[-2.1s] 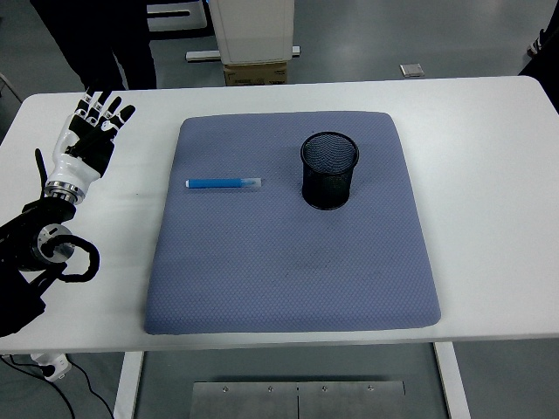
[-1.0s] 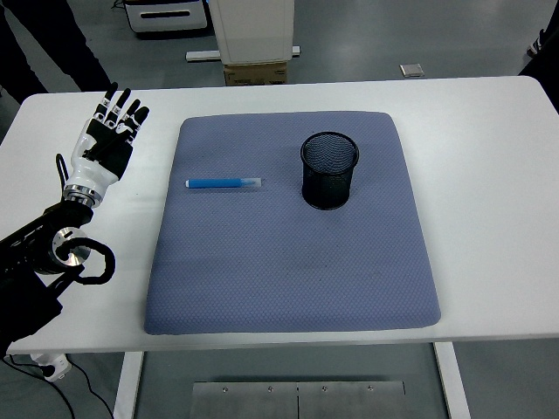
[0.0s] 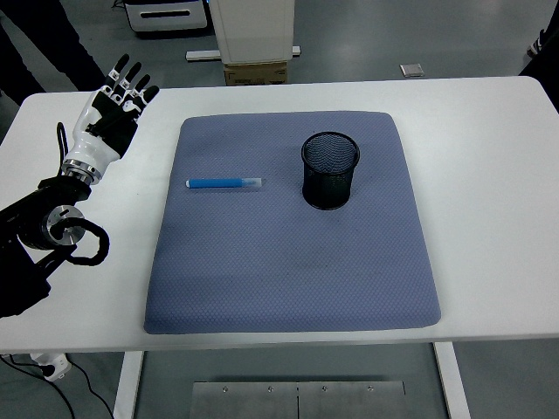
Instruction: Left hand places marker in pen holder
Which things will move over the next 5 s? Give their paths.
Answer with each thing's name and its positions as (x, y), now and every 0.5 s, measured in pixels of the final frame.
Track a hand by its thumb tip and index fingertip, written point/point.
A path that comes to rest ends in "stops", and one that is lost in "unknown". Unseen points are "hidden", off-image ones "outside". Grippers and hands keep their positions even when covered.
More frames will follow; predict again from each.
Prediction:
black and white robot hand: (138, 112)/(157, 88) (201, 113)/(188, 99) (241, 165)/(236, 115) (230, 194)/(244, 126) (224, 204)/(245, 139) (224, 211)/(250, 148) (219, 215)/(251, 156) (218, 211)/(246, 160) (220, 209)/(246, 167) (223, 203)/(244, 180) (225, 199)/(241, 189)

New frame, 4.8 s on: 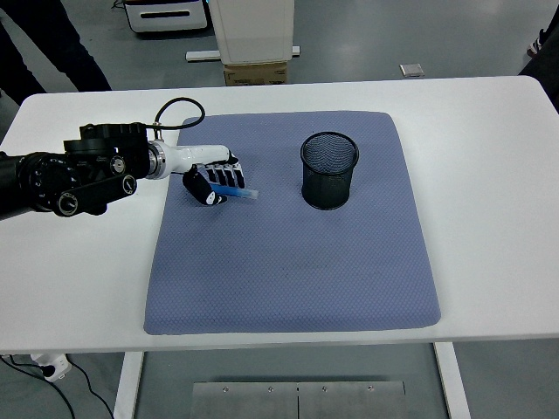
blue marker: (222, 189) (221, 192) (221, 191) (226, 181) (240, 161) (270, 130) (320, 117) (352, 130) (342, 168) (321, 166) (322, 166)
black and white robot hand: (225, 199)/(243, 187) (225, 200)/(240, 192) (226, 198)/(239, 193) (232, 188)/(242, 184) (246, 167)/(255, 162) (275, 135)/(284, 128) (323, 120)/(333, 112) (361, 120)/(374, 113) (372, 132)/(389, 126) (369, 107)/(383, 100) (324, 80)/(307, 64)

